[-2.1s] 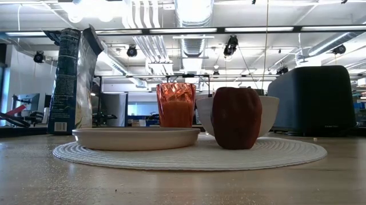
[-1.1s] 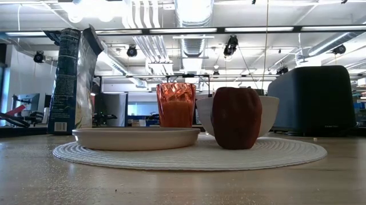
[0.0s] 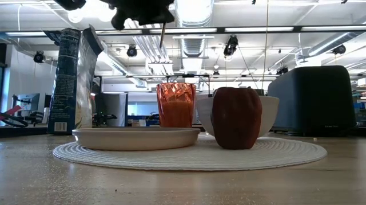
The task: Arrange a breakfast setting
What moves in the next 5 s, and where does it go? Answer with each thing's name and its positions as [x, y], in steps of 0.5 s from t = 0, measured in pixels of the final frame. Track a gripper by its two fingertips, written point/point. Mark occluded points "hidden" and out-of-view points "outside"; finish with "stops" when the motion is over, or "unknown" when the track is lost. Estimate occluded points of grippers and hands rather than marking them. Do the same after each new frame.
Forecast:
gold spoon: [164, 26] [167, 25] [163, 23] [159, 24] [165, 24] [172, 25] [174, 25] [176, 23] [186, 21] [221, 19] [267, 21]
robot's left gripper: [172, 17]/[173, 16] [172, 21]/[172, 21] [174, 16]/[174, 15] [161, 20]/[162, 20] [175, 20]/[176, 19] [176, 21]/[176, 20] [178, 19]/[179, 19] [179, 18]/[182, 18] [174, 16]/[188, 13] [156, 10]/[174, 12] [122, 6]/[139, 7]
robot's right gripper: outside outside outside outside [167, 2]/[174, 9] [172, 3]/[177, 8] [173, 5]/[176, 8] [173, 8]/[173, 8] [180, 7]/[180, 7] [209, 17]/[209, 17] [257, 29]/[257, 29]

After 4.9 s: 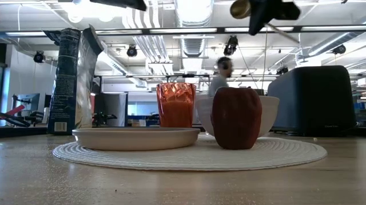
gold spoon: [259, 19] [300, 29] [315, 58] [325, 88] [327, 106] [319, 116] [310, 126] [302, 133] [299, 139] [307, 139] [307, 138]
round woven placemat: [190, 151] [190, 151] [190, 151] [190, 151] [190, 151] [189, 151] [188, 151] [185, 151] [197, 152] [216, 153] [218, 153]
beige plate: [136, 138] [136, 138] [136, 138] [136, 138] [136, 138] [136, 138] [135, 138] [133, 138] [142, 139] [156, 139] [157, 139]
red apple: [236, 118] [236, 118] [236, 118] [236, 118] [236, 118] [235, 118] [235, 118] [233, 118] [244, 118] [263, 118] [264, 118]
white bowl: [237, 116] [237, 116] [237, 116] [237, 116] [237, 116] [236, 116] [235, 116] [233, 116] [241, 116] [249, 114] [249, 113]
orange faceted glass: [176, 109] [176, 109] [176, 109] [176, 109] [176, 109] [176, 109] [175, 109] [174, 109] [178, 109] [185, 109] [185, 109]
robot's left gripper: [128, 6]/[146, 9] [105, 13]/[121, 9] [103, 14]/[117, 8] stops
robot's right gripper: [252, 33]/[252, 33] [287, 43]/[287, 43] [295, 71]/[295, 71] [312, 104]/[312, 104] [313, 118]/[313, 118] [306, 133]/[306, 133] [291, 142]/[291, 142] [288, 143]/[288, 143] [286, 139]/[295, 145] [290, 117]/[298, 123] [295, 99]/[302, 103]

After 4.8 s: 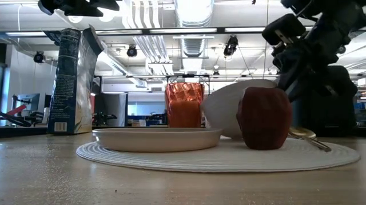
gold spoon: [307, 138] [307, 138] [307, 138] [307, 138] [307, 138] [304, 137] [301, 137] [295, 137] stops
round woven placemat: [218, 153] [218, 153] [218, 153] [218, 153] [218, 153] [213, 152] [180, 152] [162, 153] stops
beige plate: [157, 139] [157, 139] [157, 139] [157, 139] [162, 139] [159, 139] [133, 139] stops
red apple: [264, 118] [264, 118] [264, 118] [264, 118] [264, 118] [258, 118] [226, 118] [214, 118] stops
white bowl: [245, 110] [255, 117] [255, 117] [255, 117] [255, 117] [254, 117] [233, 116] [223, 116] stops
orange faceted glass: [185, 109] [185, 109] [185, 109] [185, 109] [185, 109] [184, 109] [169, 109] [159, 109] stops
robot's left gripper: [103, 13]/[118, 8] [118, 16]/[127, 4] [91, 90]/[93, 83] [83, 135]/[82, 134] [99, 138]/[100, 137] [99, 145]/[100, 145] [77, 145]/[77, 146] [80, 126]/[80, 126] [91, 98]/[91, 96] [89, 75]/[87, 72] [90, 73]/[88, 70]
robot's right gripper: [278, 93]/[284, 99] [302, 87]/[308, 90] [267, 45]/[271, 51] [264, 44]/[269, 49] [265, 47]/[269, 52] [266, 48]/[271, 53] [266, 48]/[271, 53] [296, 73]/[301, 75] [313, 93]/[318, 93] [307, 95]/[307, 96] [298, 108]/[285, 107]

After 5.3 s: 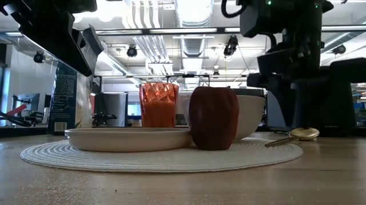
gold spoon: [295, 137] [295, 137] [297, 137] [299, 134] [291, 117] [285, 123] [278, 128] [279, 136] [267, 137] stops
beige plate: [130, 139] [130, 139] [130, 139] [130, 139] [130, 139] [130, 139] [130, 139] [130, 139] [122, 139] stops
white bowl: [223, 116] [223, 116] [223, 116] [223, 116] [223, 116] [223, 116] [221, 116] [219, 117] [206, 115] [206, 116] [208, 117]
robot's left gripper: [89, 74]/[87, 72] [90, 75]/[88, 74] [89, 76]/[87, 75] [92, 75]/[90, 74] [98, 77]/[98, 76] [104, 77]/[104, 77] [105, 72]/[105, 71] [104, 72]/[105, 71] [104, 72]/[105, 71] [105, 72]/[106, 71] [74, 51]/[69, 49]
robot's right gripper: [303, 125]/[290, 123] [301, 134]/[291, 132] [301, 141]/[294, 140] [297, 139]/[297, 139] [292, 119]/[291, 119] [282, 125]/[281, 125] [277, 129]/[276, 129] [280, 138]/[277, 138] [254, 120]/[251, 120] [288, 97]/[285, 98] [293, 45]/[291, 47]

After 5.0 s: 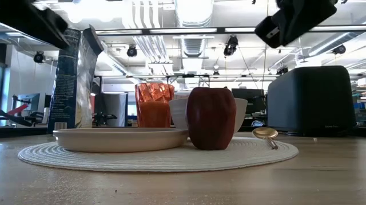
robot's left gripper: [70, 49]/[64, 46] [22, 28]/[6, 20] [23, 61]/[8, 55] [34, 88]/[23, 85] [31, 104]/[21, 101] [29, 108]/[18, 105] [62, 65]/[56, 58] [91, 51]/[90, 44] [91, 36]/[89, 29] [89, 29]/[87, 22] [89, 30]/[87, 24]
robot's right gripper: [290, 42]/[288, 44] [294, 63]/[292, 64] [290, 81]/[288, 82] [293, 96]/[291, 97] [293, 97]/[292, 97] [293, 97]/[292, 97] [290, 68]/[288, 69] [291, 64]/[289, 65] [288, 51]/[287, 52] [287, 37]/[286, 39] [286, 38]/[286, 39]

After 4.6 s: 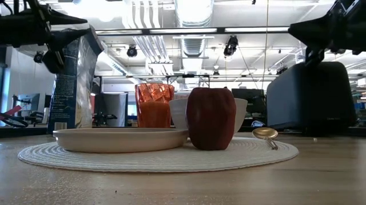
robot's right gripper: [286, 37]/[285, 38] [287, 38]/[286, 39] [291, 33]/[290, 35] stops

